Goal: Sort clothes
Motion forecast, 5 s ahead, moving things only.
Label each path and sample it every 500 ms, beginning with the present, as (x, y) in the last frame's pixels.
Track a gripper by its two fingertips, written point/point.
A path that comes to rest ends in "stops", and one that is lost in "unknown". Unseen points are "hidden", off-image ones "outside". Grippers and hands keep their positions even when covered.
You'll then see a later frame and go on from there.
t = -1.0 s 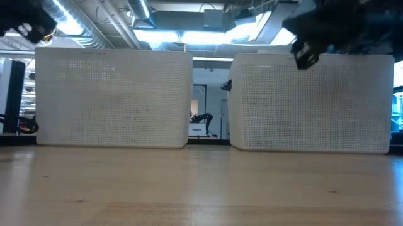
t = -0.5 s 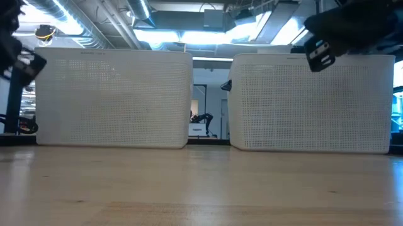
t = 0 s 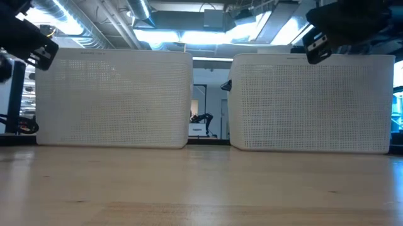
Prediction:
left gripper: (48, 40)/(47, 43) (60, 39)/(59, 42) (72, 38)/(71, 41) (78, 33)/(77, 36) (69, 25)/(68, 28) (83, 35)/(82, 38) (95, 42)/(95, 45) stops
right gripper: (307, 17)/(307, 13) (317, 20)/(318, 17) (327, 23)/(329, 20) (337, 38)/(338, 35) (343, 47)/(344, 44) stops

